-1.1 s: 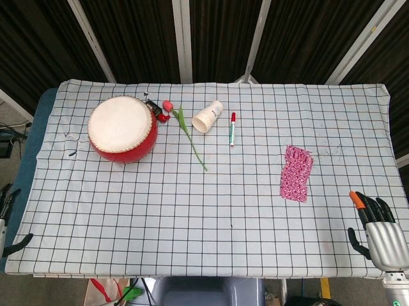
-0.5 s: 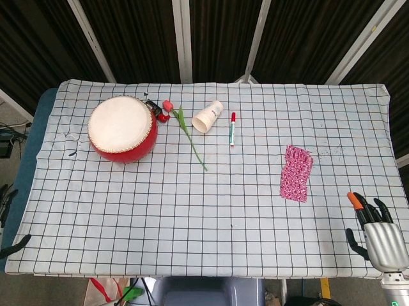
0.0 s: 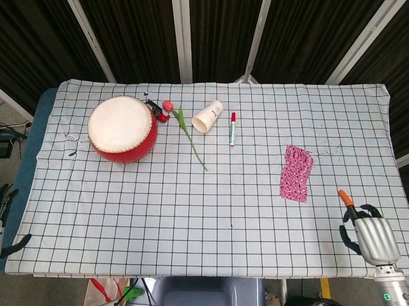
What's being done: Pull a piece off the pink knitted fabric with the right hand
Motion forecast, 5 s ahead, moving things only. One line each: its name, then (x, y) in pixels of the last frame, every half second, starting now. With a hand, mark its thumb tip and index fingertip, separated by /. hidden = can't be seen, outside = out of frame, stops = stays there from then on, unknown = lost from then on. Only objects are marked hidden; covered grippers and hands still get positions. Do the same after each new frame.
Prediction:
pink patterned card: (293, 193) (293, 193) (293, 193) (293, 193) (293, 194) (292, 200) (290, 214) (289, 217) stops
pink patterned card: (293, 189) (293, 189) (293, 189) (293, 189) (293, 189) (293, 189) (293, 189) (293, 189) (293, 189) (293, 189) (284, 190)
right robot hand: (342, 226)/(340, 191) (335, 215)/(326, 186) (322, 215)/(312, 191) (311, 212)/(302, 189) (306, 211)/(297, 193) (304, 219)/(294, 201) (304, 233)/(292, 215) (302, 221)/(291, 203) (305, 210)/(295, 193) (300, 205)/(293, 188) (291, 205)/(284, 189)

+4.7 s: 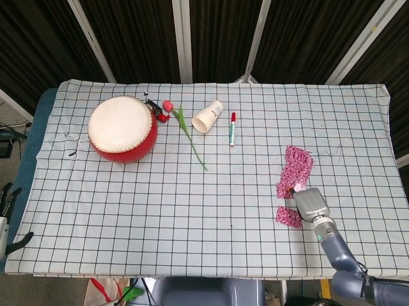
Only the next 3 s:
pink patterned card: (289, 191) (280, 190) (267, 193) (258, 195) (251, 197) stops
right robot hand: (297, 205)/(289, 189) (288, 205)/(281, 189) (274, 208)/(267, 191) (266, 207)/(258, 191) (263, 204)/(254, 187) (283, 208)/(273, 183) (324, 229)/(321, 194)

